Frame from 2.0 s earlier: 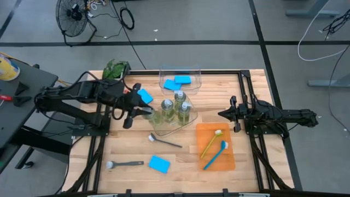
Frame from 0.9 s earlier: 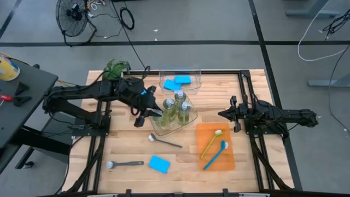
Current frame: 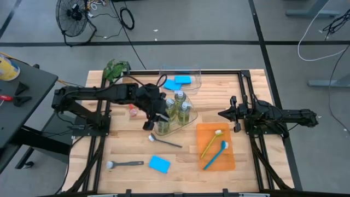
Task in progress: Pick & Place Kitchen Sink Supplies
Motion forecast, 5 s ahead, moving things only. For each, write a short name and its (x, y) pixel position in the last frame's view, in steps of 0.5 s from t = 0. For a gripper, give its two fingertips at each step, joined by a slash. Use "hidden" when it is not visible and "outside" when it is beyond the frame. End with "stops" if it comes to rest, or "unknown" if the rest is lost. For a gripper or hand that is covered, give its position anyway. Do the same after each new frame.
robot's left gripper: (169, 119)/(168, 122) (169, 118)/(167, 123) (167, 112)/(163, 123) (157, 104)/(155, 116) (148, 90)/(149, 101) (142, 86)/(145, 95) (140, 86)/(145, 91) (139, 90)/(144, 96) (140, 91)/(145, 96) (140, 87)/(146, 92) (140, 92)/(145, 97)

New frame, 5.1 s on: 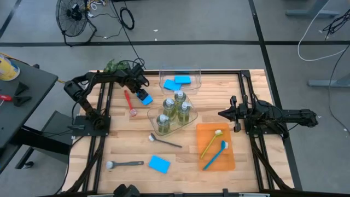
blue sponge: (144, 97) (147, 99) (149, 89) (151, 79) (155, 73) (163, 73) (170, 73) stops
robot's left gripper: (141, 92)/(145, 96) (142, 94)/(143, 95) (142, 93)/(142, 93) (142, 83)/(142, 83) (154, 60)/(154, 60) (165, 60)/(165, 60) (168, 67)/(168, 67) (167, 69)/(167, 70) (161, 68)/(163, 74) (154, 71)/(156, 78) (142, 85)/(143, 92)

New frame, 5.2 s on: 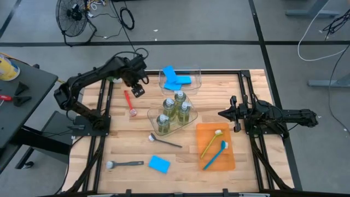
red dish brush: (130, 104) (130, 104) (130, 104) (130, 104) (130, 103) (130, 102) (142, 81) (162, 60) (170, 66) (179, 71) (186, 73)
robot's left gripper: (135, 85)/(139, 91) (124, 97)/(130, 100) (125, 103)/(132, 103) (127, 105)/(134, 104) (127, 107)/(130, 106) (130, 105)/(132, 104) (141, 83)/(143, 84) (162, 65)/(163, 66) (172, 71)/(172, 72) (178, 74)/(178, 76) (188, 77)/(188, 80)
robot's right gripper: (218, 114)/(218, 114) (218, 114)/(218, 114) (218, 114)/(218, 114) (218, 114)/(218, 114) (218, 114)/(218, 113) (218, 114)/(218, 114) (218, 114)/(218, 113) (218, 114)/(218, 114) (218, 114)/(218, 113) (218, 109)/(218, 109) (227, 94)/(227, 94)

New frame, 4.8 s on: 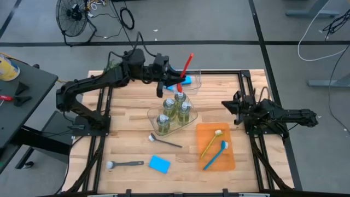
red dish brush: (185, 73) (188, 73) (188, 76) (188, 78) (188, 80) (188, 80) (188, 80) (194, 82) (210, 96) (220, 121) (219, 138)
robot's left gripper: (186, 77)/(185, 79) (189, 77)/(188, 79) (189, 77)/(188, 79) (188, 80)/(188, 82) (188, 84)/(188, 86) (188, 84)/(188, 86) (188, 84)/(188, 87) (185, 78)/(184, 85) (176, 72)/(175, 81) stops
robot's right gripper: (221, 103)/(221, 103) (236, 85)/(236, 84) (228, 78)/(228, 75) (207, 75)/(209, 65) (186, 77)/(187, 67) (184, 78)/(183, 70) (183, 76)/(183, 74) (188, 76)/(187, 74) (203, 95)/(203, 93) (216, 127)/(214, 125) (216, 138)/(214, 136)

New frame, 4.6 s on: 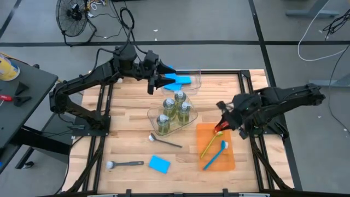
red dish brush: (223, 126) (218, 140) (214, 153) (210, 156) (210, 158) stops
robot's left gripper: (176, 72)/(175, 80) (176, 70)/(176, 79) (176, 70)/(176, 79) (174, 74)/(174, 84) (167, 94)/(164, 105) (165, 109)/(161, 120) (163, 136)/(156, 147) (168, 146)/(163, 157) (173, 146)/(170, 157) (174, 144)/(172, 155) (175, 142)/(174, 152)
robot's right gripper: (218, 131)/(216, 128) (216, 140)/(214, 138) (215, 152)/(213, 151) (214, 156)/(209, 151) (214, 152)/(207, 143) (218, 148)/(212, 139) (216, 147)/(213, 138) (218, 146)/(216, 136) (219, 146)/(216, 136) (218, 146)/(216, 136) (215, 147)/(213, 137)

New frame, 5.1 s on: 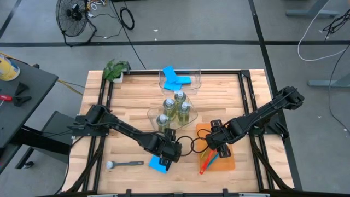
dark gray dish brush: hidden hidden hidden (164, 141) hidden hidden (165, 143) hidden (198, 154) (203, 149) (210, 142)
robot's left gripper: (175, 141)/(174, 151) (175, 143)/(174, 151) (176, 151)/(174, 159) (176, 144)/(175, 151) (177, 142)/(176, 148) (175, 141)/(174, 147) (174, 145)/(174, 147) (181, 148)/(181, 149) (203, 152)/(203, 153) (215, 144)/(216, 145) (223, 137)/(223, 138)
robot's right gripper: (215, 147)/(213, 137) (215, 147)/(212, 137) (214, 147)/(211, 137) (210, 147)/(208, 136) (210, 147)/(208, 136) (210, 147)/(208, 137) (210, 147)/(208, 137) (210, 147)/(207, 137) (213, 141)/(212, 130) (225, 135)/(224, 124) (229, 133)/(228, 121)

